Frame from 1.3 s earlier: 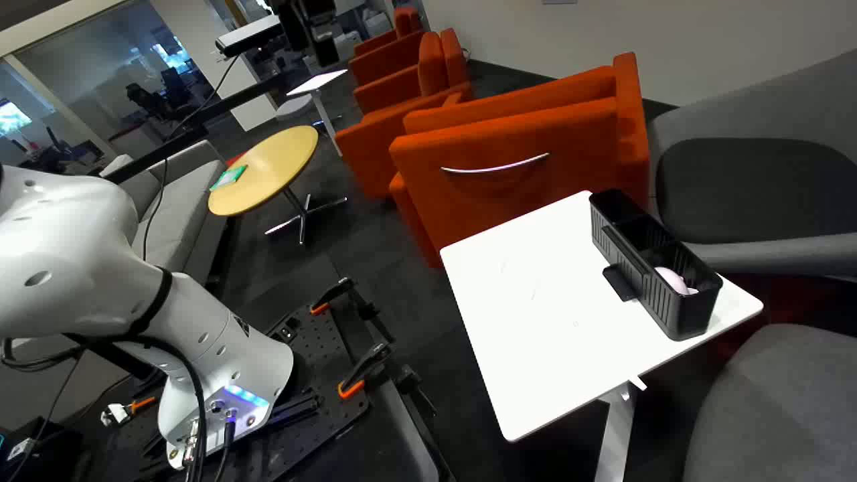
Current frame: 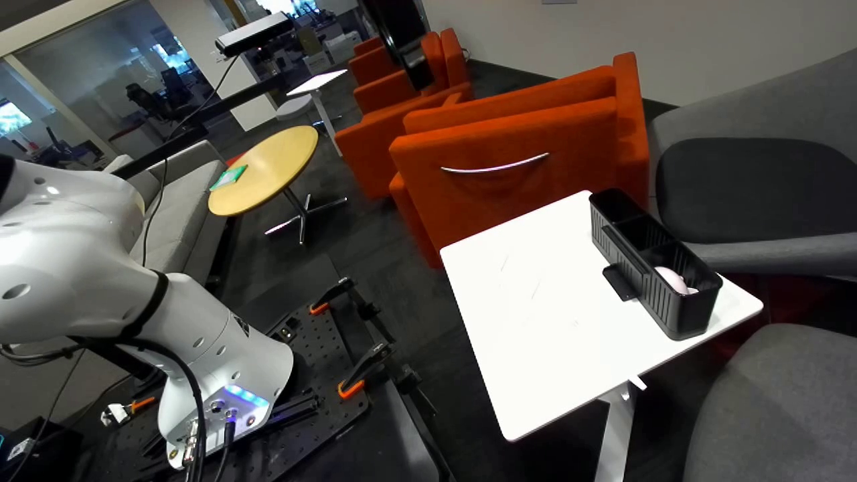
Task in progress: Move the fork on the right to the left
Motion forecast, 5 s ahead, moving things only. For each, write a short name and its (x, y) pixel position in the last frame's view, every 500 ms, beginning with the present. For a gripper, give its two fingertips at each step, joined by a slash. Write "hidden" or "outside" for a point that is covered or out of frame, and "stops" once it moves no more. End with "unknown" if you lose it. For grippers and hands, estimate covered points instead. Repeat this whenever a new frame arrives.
white plastic fork: (613, 361) (613, 361) (613, 361) (613, 361) (613, 361) (613, 361) (613, 361) (619, 356) (624, 342) (603, 312) (561, 266)
gripper: (431, 85)/(408, 63) (539, 200)/(529, 153) (551, 267)/(555, 213) (539, 298)/(560, 247) (547, 333)/(582, 291) (576, 350)/(610, 311) (585, 359)/(614, 320) (595, 357)/(616, 328) (612, 341)/(616, 335) (583, 305)/(587, 300) (527, 249)/(531, 245)

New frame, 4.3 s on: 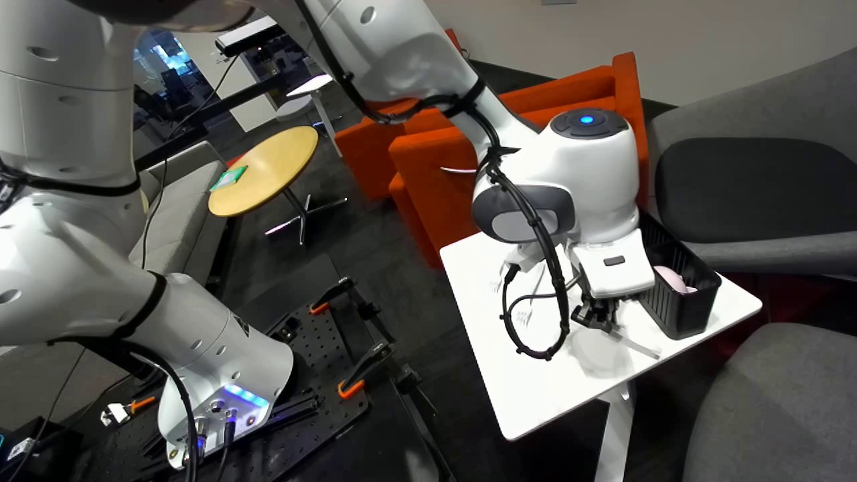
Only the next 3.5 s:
white plastic fork: (623, 333) (581, 287) (539, 241) (521, 224) (534, 229) (555, 236) stops
gripper: (607, 329)/(610, 324) (549, 273)/(553, 269) (509, 227)/(513, 223) (510, 219)/(514, 215) (528, 227)/(531, 223) (549, 234)/(552, 230) (543, 232)/(556, 218) (530, 201)/(555, 170)

